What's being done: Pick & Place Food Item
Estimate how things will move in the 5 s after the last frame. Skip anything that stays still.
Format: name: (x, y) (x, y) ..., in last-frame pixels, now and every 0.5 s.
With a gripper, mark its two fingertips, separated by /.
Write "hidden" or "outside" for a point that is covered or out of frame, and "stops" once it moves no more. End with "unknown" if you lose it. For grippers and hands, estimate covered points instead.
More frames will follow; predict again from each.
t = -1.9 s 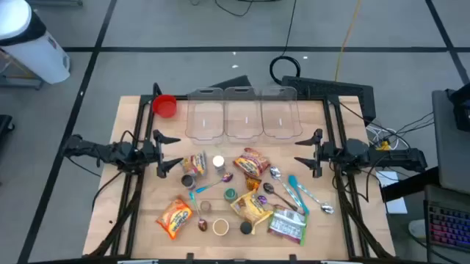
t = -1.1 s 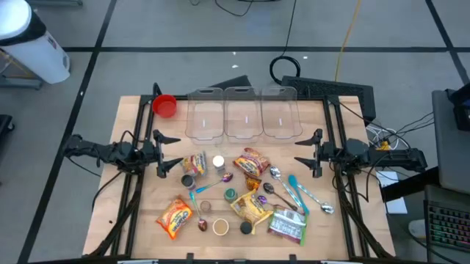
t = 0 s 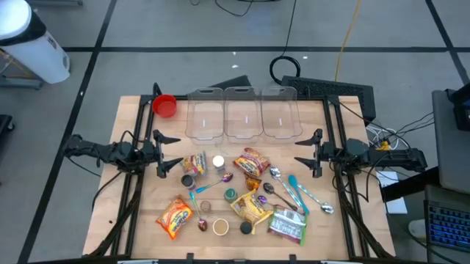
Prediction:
robot's right gripper: (292, 160)/(292, 147) (292, 160)/(292, 147) (292, 160)/(292, 147) (292, 160)/(292, 147) (292, 160)/(292, 147) (292, 160)/(292, 147) (293, 158)/(293, 147) (296, 150)/(295, 142) (294, 151)/(294, 143) (304, 170)/(296, 160) (302, 187)/(293, 176)

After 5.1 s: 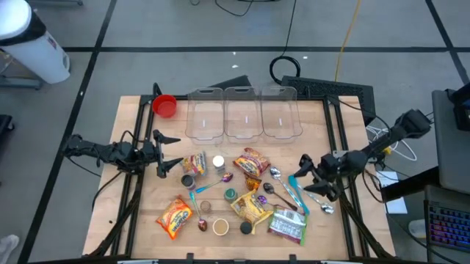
small silver spoon: (318, 201) (318, 201) (318, 201) (318, 200) (317, 199) hidden (287, 183) (274, 157) (276, 121) (281, 111) (280, 118)
robot's right gripper: (302, 190)/(292, 179) (299, 202)/(302, 189) (313, 206)/(319, 196) (320, 198)/(322, 195) (320, 197)/(320, 196) (307, 199)/(307, 198) (287, 186)/(287, 186) (271, 158)/(271, 158) (275, 118)/(275, 118) (282, 117)/(282, 117) (279, 120)/(281, 119)

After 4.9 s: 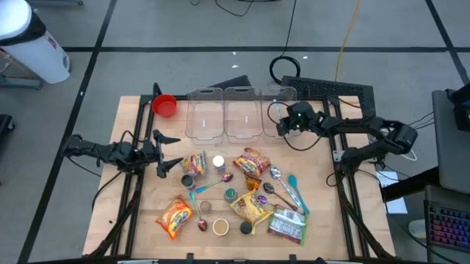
blue plastic spoon: (297, 192) (297, 192) (297, 192) (297, 192) (297, 192) (297, 192) (298, 194) (294, 182) (285, 162) (278, 132) (276, 118)
robot's right gripper: (280, 120)/(281, 120) (276, 115)/(279, 112) (282, 164)/(278, 157) (281, 189)/(279, 177) (290, 181)/(293, 173) (290, 181)/(291, 175) (291, 180)/(291, 179) (283, 179)/(283, 178) (282, 163)/(282, 162) (285, 117)/(285, 117) (280, 99)/(280, 98)

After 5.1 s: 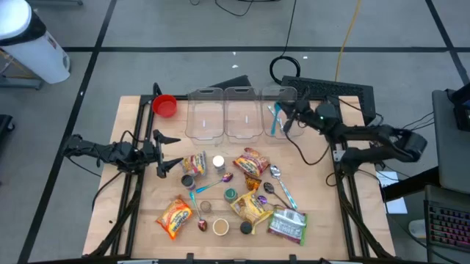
robot's right gripper: (277, 103)/(277, 103) (268, 114)/(268, 114) (271, 111)/(271, 111) (270, 113)/(272, 109) (270, 127)/(272, 120) (284, 149)/(284, 148) (283, 143)/(283, 142) (276, 142)/(276, 142) (272, 152)/(272, 152) (270, 169)/(268, 162) (274, 181)/(275, 173)

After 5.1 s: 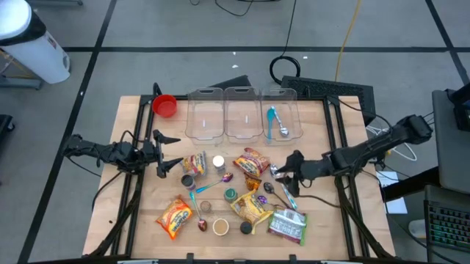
large silver spoon: (282, 184) (282, 184) (282, 185) (282, 186) (282, 187) (282, 188) (282, 188) (282, 187) (281, 187) (282, 188) (283, 170)
robot's right gripper: (276, 179)/(278, 171) (277, 172)/(279, 166) (275, 170)/(278, 164) (274, 175)/(276, 169) (275, 175)/(275, 173) (275, 176)/(275, 173) (272, 170)/(273, 166) (272, 172)/(273, 168) (270, 173)/(270, 169) (270, 172)/(270, 171) (269, 159)/(269, 159)

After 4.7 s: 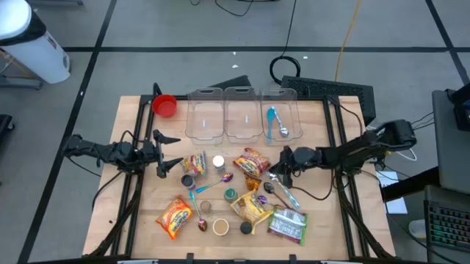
large silver spoon: (282, 188) (283, 161) (284, 133) (285, 118) stops
robot's right gripper: (269, 170)/(269, 170) (273, 147)/(273, 147) (285, 107)/(285, 107) (286, 99)/(286, 99) (288, 102)/(288, 102) (287, 107)/(287, 107) (287, 104)/(290, 101) (285, 131)/(285, 129) (294, 159)/(294, 159) (302, 145)/(302, 145) (298, 148)/(298, 148)

